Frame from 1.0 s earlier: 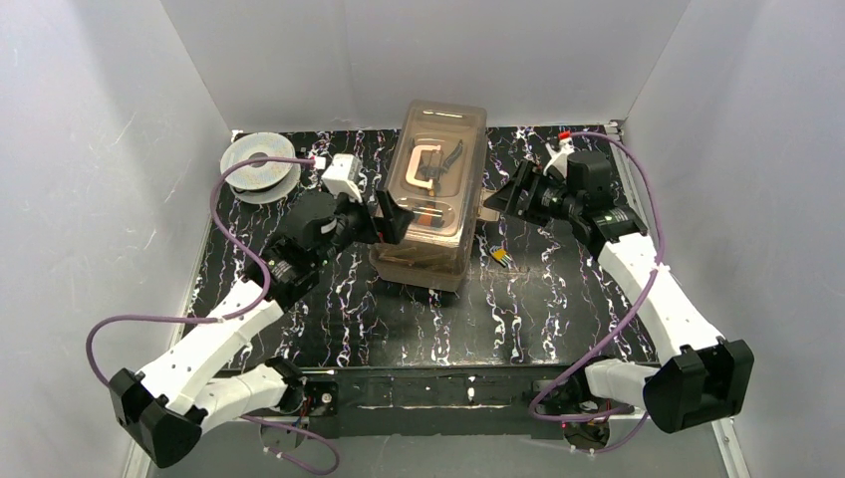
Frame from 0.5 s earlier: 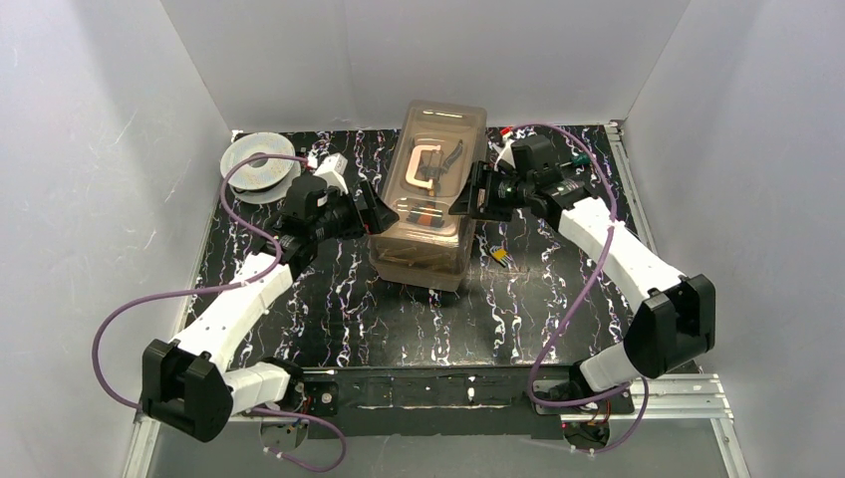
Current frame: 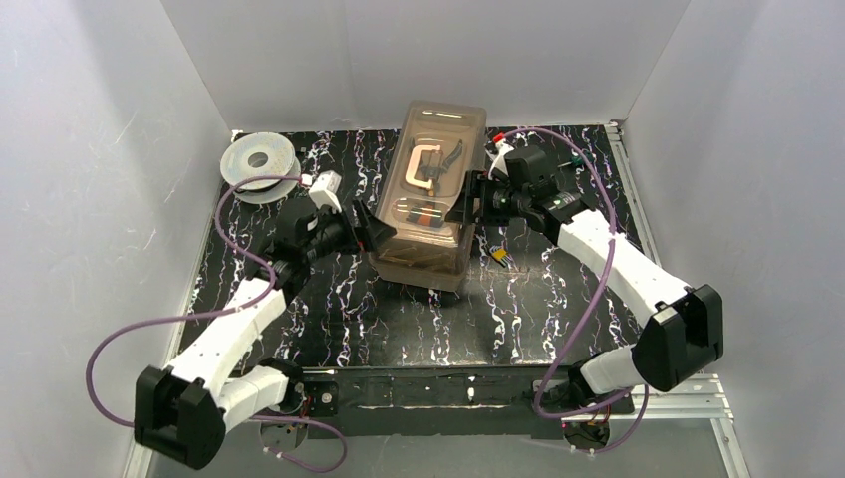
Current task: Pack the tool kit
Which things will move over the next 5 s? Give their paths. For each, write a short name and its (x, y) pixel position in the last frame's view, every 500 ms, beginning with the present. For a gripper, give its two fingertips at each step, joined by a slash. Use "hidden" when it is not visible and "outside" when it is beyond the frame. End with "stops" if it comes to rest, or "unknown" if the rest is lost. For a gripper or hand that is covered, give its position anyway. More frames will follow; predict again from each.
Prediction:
translucent brown toolbox: (429, 195) (416, 208) stops
robot's left gripper: (369, 231)/(394, 231) (354, 268)/(377, 270) (333, 247)/(367, 247) (329, 184)/(367, 182) (334, 176)/(368, 168) (355, 178)/(384, 169) (355, 163)/(382, 153) (370, 188)/(394, 176) (375, 193)/(397, 182) stops
robot's right gripper: (445, 218)/(468, 219) (429, 239)/(452, 237) (490, 221)/(515, 229) (511, 236)/(530, 251) (496, 239)/(507, 248) (478, 238)/(478, 238) (466, 223)/(466, 223) stops

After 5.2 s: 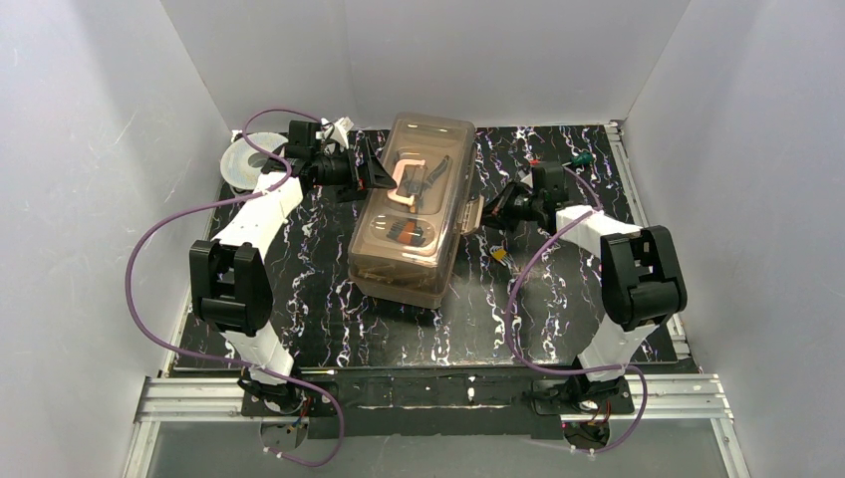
robot's left gripper: (374, 194)/(397, 185) (374, 194)/(397, 186) (375, 194)/(397, 186) (375, 194)/(397, 186) (375, 194)/(397, 186) (376, 195)/(397, 186) (366, 191)/(393, 185) (311, 175)/(348, 170) (280, 238)/(314, 223) (278, 262)/(313, 254) (287, 247)/(322, 244)
robot's right gripper: (471, 218)/(471, 218) (464, 203)/(464, 203) (466, 206)/(466, 206) (498, 210)/(498, 210) (486, 230)/(486, 230) (458, 232)/(458, 232) (481, 204)/(481, 204) (517, 200)/(540, 211) (541, 216)/(570, 223) (550, 241)/(583, 243) (565, 235)/(596, 240)

